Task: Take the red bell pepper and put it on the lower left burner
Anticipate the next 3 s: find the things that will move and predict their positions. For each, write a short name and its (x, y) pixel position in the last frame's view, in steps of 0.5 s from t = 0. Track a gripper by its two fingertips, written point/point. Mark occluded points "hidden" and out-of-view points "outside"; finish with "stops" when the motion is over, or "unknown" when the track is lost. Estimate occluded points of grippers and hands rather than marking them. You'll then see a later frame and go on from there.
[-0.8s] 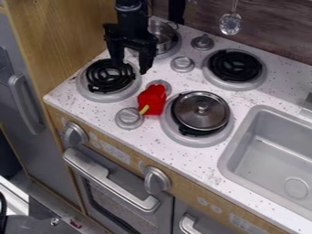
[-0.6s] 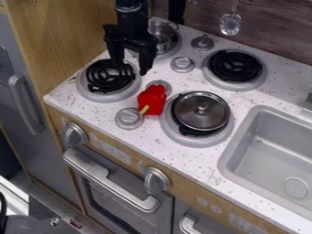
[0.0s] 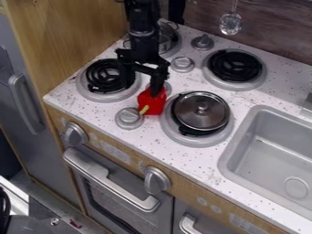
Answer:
red bell pepper: (152, 100) (152, 100) (144, 79) (114, 63) (106, 61) stops
black robot gripper: (127, 88)/(154, 97) (134, 99)/(162, 106) (130, 81)/(156, 88) (100, 65)/(125, 72) (94, 58)/(119, 66) (97, 51)/(123, 60) (99, 46)/(125, 57)

